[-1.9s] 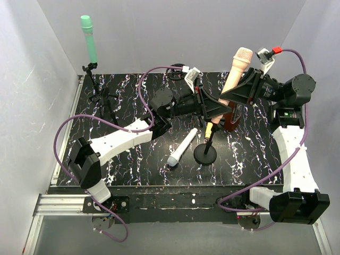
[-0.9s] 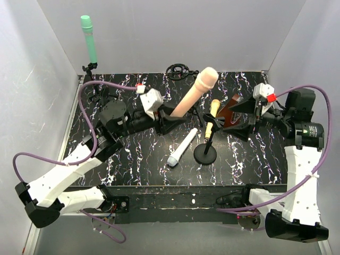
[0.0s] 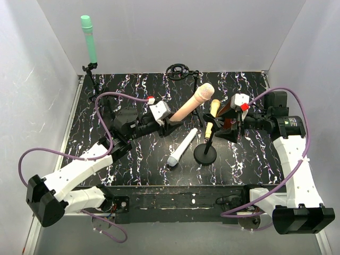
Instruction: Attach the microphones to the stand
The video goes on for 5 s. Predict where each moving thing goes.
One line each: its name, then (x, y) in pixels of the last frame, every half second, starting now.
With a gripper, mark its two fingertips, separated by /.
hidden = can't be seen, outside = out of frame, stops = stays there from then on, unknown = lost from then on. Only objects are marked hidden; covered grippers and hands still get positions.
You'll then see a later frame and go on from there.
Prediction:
pink microphone: (192, 104) (201, 105) (201, 103) (201, 103) (204, 106) (209, 109) (211, 114) (207, 120) stops
black round-base microphone stand: (208, 142) (208, 142) (208, 142) (208, 143) (206, 146) (206, 146) (207, 148) stops
robot's left gripper: (180, 115)/(183, 121) (190, 116)/(193, 122) (195, 116)/(197, 121) (197, 115)/(199, 120) (201, 121)/(202, 126) (209, 124)/(210, 129) (209, 123)/(211, 131) (203, 116)/(208, 134) (188, 117)/(196, 136) (186, 136)/(194, 157) (197, 155)/(205, 175)
robot's right gripper: (214, 134)/(217, 117) (213, 131)/(215, 118) (212, 132)/(214, 119) (212, 128)/(213, 122) (212, 128)/(213, 122) (212, 126)/(213, 121) (211, 131)/(213, 121) (212, 135)/(214, 123) (217, 139)/(219, 125) (221, 142)/(226, 127) (222, 143)/(229, 134)

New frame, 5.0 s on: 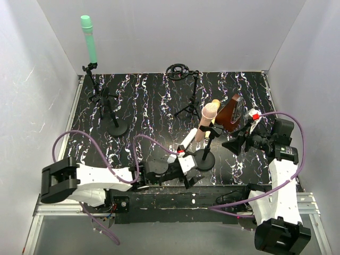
pink microphone: (206, 121) (206, 121) (208, 119) (209, 118) (210, 118) (215, 118) (199, 104) (165, 81) (139, 65) (137, 56) (134, 53)
black round-base microphone stand: (207, 150) (207, 150) (207, 148) (208, 146) (209, 146) (208, 149) (199, 142) (172, 122) (150, 104) (148, 91) (144, 86)
robot's left gripper: (196, 155)/(205, 175) (209, 148)/(217, 159) (211, 141)/(219, 149) (208, 135)/(218, 143) (213, 134)/(216, 136) (214, 138)/(215, 139) (207, 132)/(208, 133) (172, 104)/(174, 105) (151, 94)/(152, 94) (148, 80)/(149, 80) (144, 76)/(145, 76)

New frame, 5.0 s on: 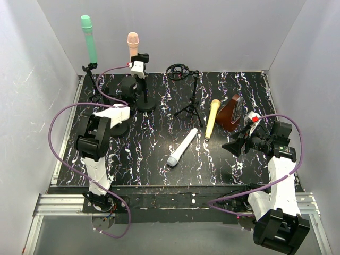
pink microphone: (134, 53) (132, 56) (130, 58) (128, 61) stops
black round-base microphone stand: (114, 116) (114, 116) (114, 116) (114, 116) (114, 116) (114, 116) (114, 116) (114, 116) (115, 116) (144, 119) (170, 124)
robot's left gripper: (143, 76)/(146, 76) (137, 80)/(148, 82) (135, 86)/(151, 87) (143, 96)/(158, 97) (146, 96)/(160, 96) (130, 88)/(148, 91) (98, 82)/(119, 81) (101, 92)/(115, 92) (109, 92)/(112, 92) (138, 95)/(140, 96) (174, 102)/(175, 104)

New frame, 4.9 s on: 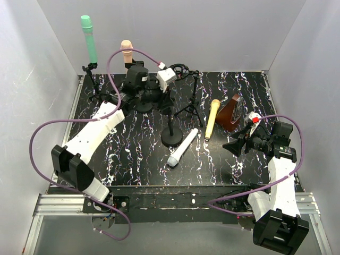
white microphone: (182, 148) (182, 148) (182, 148) (182, 148) (182, 148) (182, 148) (182, 148) (183, 148) (192, 152) (196, 159) (192, 169)
robot's left gripper: (173, 101)/(174, 103) (172, 97)/(181, 109) (153, 93)/(169, 107) (143, 129)/(159, 138) (153, 147)/(167, 152) (165, 149)/(178, 158) (170, 152)/(184, 162) (177, 152)/(189, 161) (188, 154)/(193, 158) (191, 160)/(195, 165) (186, 171)/(189, 177)
robot's right gripper: (223, 145)/(230, 135) (223, 145)/(230, 135) (223, 145)/(230, 135) (223, 145)/(230, 135) (223, 145)/(230, 136) (223, 145)/(230, 136) (223, 145)/(230, 136) (223, 145)/(231, 136) (223, 145)/(231, 136) (223, 145)/(231, 136) (220, 153)/(226, 141)

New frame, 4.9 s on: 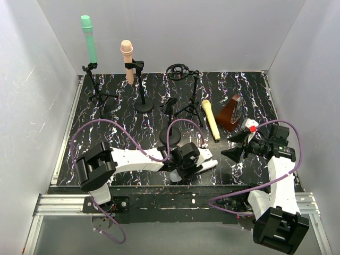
white microphone: (193, 171) (190, 160) (198, 166) (200, 165) (201, 166) (201, 167) (201, 159) (204, 132) (205, 116) (204, 107) (201, 105)
robot's left gripper: (187, 170)/(190, 176) (185, 163)/(189, 167) (193, 167)/(197, 170) (196, 168)/(199, 171) (197, 169)/(201, 171) (197, 169)/(200, 171) (192, 142)/(204, 152) (163, 108)/(177, 123) (149, 111)/(163, 126) (153, 99)/(165, 115) (162, 100)/(171, 116)
robot's right gripper: (221, 151)/(227, 139) (214, 168)/(214, 153) (211, 169)/(209, 153) (211, 176)/(208, 161) (210, 176)/(207, 164) (209, 173)/(207, 166) (208, 172)/(207, 165) (210, 146)/(210, 140) (209, 133)/(210, 126) (208, 124)/(208, 118) (205, 123)/(206, 117)

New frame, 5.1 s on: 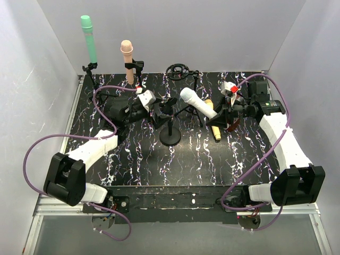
white microphone: (200, 105) (200, 105) (196, 100) (181, 93) (179, 97) (178, 99) (182, 91) (183, 88) (189, 90) (194, 92) (197, 93)
robot's left gripper: (163, 100)/(172, 116) (166, 105)/(171, 113) (168, 109)/(171, 114) (168, 108)/(171, 114) (167, 104)/(172, 116) (167, 107)/(170, 113) (163, 103)/(171, 118) (159, 98)/(171, 111) (169, 92)/(178, 102) (177, 101)/(179, 103) (182, 104)/(182, 107)
robot's right gripper: (205, 123)/(206, 117) (205, 123)/(205, 117) (203, 121)/(204, 116) (188, 108)/(188, 103) (186, 113)/(186, 107) (185, 114)/(184, 109) (188, 108)/(188, 102) (189, 106)/(189, 100) (196, 107)/(196, 102) (199, 110)/(199, 104) (199, 112)/(200, 107)

